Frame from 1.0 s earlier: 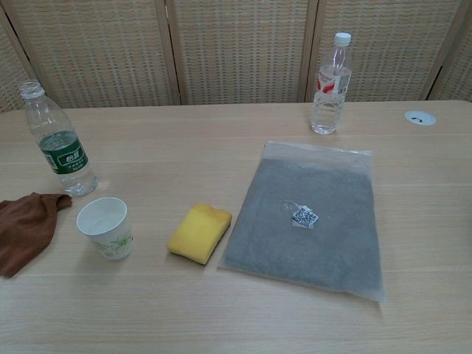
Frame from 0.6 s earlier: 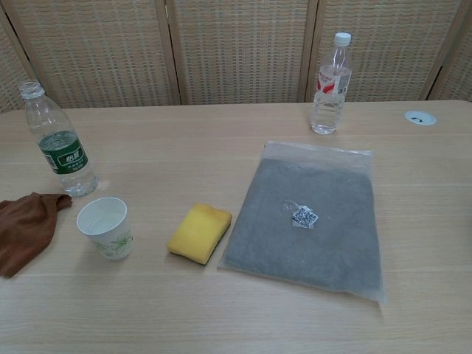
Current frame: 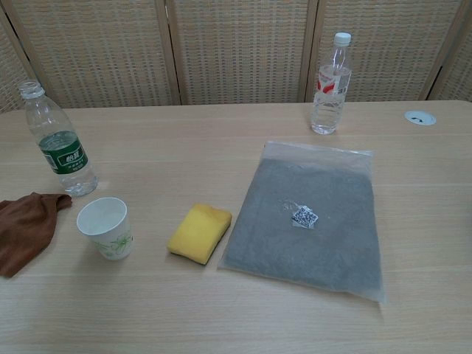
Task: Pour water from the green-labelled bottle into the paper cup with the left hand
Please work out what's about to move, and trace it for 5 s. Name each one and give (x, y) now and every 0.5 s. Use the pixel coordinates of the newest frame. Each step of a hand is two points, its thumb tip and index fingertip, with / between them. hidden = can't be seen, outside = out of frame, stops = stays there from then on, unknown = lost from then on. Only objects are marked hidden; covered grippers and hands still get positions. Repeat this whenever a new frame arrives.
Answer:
green-labelled water bottle: (60, 144) (60, 144) (60, 144) (63, 143) (63, 137) (48, 126) (21, 130) (8, 156) (15, 169) (27, 172) (36, 175)
left robot hand: outside (15, 143)/(8, 100) (55, 147)/(48, 108) (87, 149)/(72, 113) (83, 136)/(73, 114) (69, 130)/(72, 119) (41, 147)/(52, 132) (23, 183)/(37, 165) (23, 193)/(38, 178) (32, 194)/(49, 180) (39, 195)/(56, 182)

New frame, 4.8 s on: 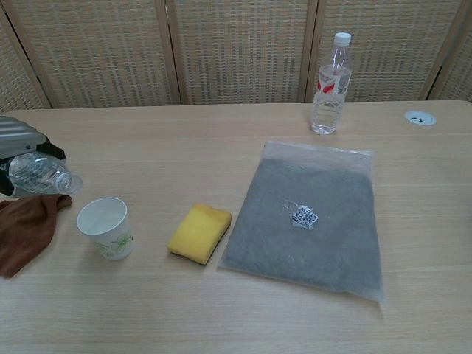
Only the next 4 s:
green-labelled water bottle: (34, 173) (40, 178) (43, 173) (40, 135) (49, 113) (71, 127) (86, 148) (88, 154) (88, 154)
left robot hand: (38, 194)/(55, 181) (40, 197)/(58, 184) (45, 193)/(61, 179) (56, 152)/(67, 137) (72, 123)/(78, 110) (93, 126)/(95, 116) (106, 147)/(108, 137) (110, 157)/(106, 127) (97, 160)/(88, 127)

